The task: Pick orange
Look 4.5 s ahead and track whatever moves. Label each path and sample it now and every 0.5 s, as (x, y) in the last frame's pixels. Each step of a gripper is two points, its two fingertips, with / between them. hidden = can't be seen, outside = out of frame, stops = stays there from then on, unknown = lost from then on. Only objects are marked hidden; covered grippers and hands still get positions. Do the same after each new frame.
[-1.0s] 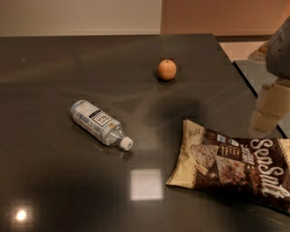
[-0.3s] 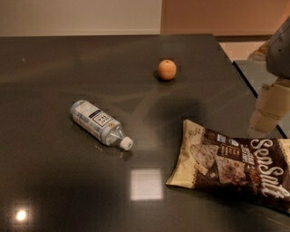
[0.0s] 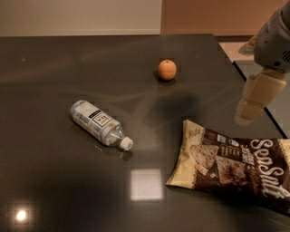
orange: (167, 70) (167, 70) (167, 70) (167, 70) (167, 70) (167, 70) (167, 70) (166, 71) (168, 67) (173, 60)
robot gripper: (242, 122)/(241, 51) (217, 102)/(224, 43) (198, 86)/(210, 39) (185, 86)/(198, 44) (171, 85)/(186, 49) (161, 85)/(177, 52) (159, 87)/(175, 54) (162, 80)/(171, 63) (165, 75)/(171, 61) (169, 68)/(176, 54)

